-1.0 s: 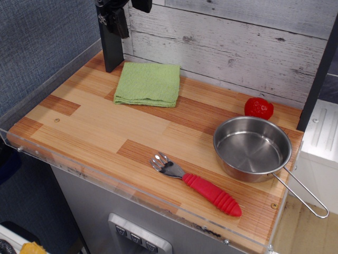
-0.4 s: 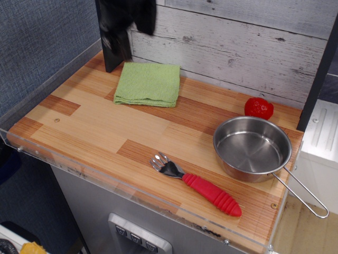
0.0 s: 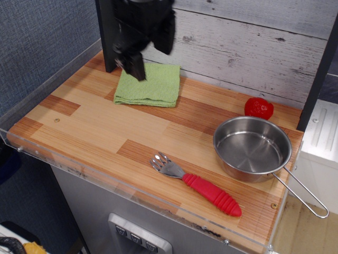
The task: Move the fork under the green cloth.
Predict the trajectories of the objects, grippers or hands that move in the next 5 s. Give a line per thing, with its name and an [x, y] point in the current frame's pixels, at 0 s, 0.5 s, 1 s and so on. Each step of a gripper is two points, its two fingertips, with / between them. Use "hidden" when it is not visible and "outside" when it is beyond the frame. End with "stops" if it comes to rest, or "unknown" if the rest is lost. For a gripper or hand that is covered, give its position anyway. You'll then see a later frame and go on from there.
fork with red handle: [196, 185] [196, 185] [196, 185] [196, 185] [196, 185] [196, 185] [195, 186] [191, 183] [186, 144] [137, 108] [92, 96]
black robot gripper: [141, 79]/[166, 53] [162, 119]/[190, 89] [182, 156]/[211, 125] [187, 179]/[219, 149] [187, 199]/[218, 169] [189, 204]/[219, 176] [196, 202]/[213, 186] [193, 198]/[210, 183] [187, 158]/[204, 143] [139, 122]/[153, 107] [98, 109]/[109, 94]

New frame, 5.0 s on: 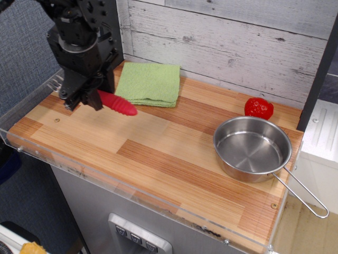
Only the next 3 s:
fork with red handle: [92, 96] [84, 102] [88, 111] stops
black robot gripper: [98, 109]/[109, 94] [88, 114]/[100, 101] [90, 121]/[101, 110] [90, 122]/[104, 102] [91, 130]/[107, 106] [93, 99]/[111, 73] [95, 69]/[115, 39]

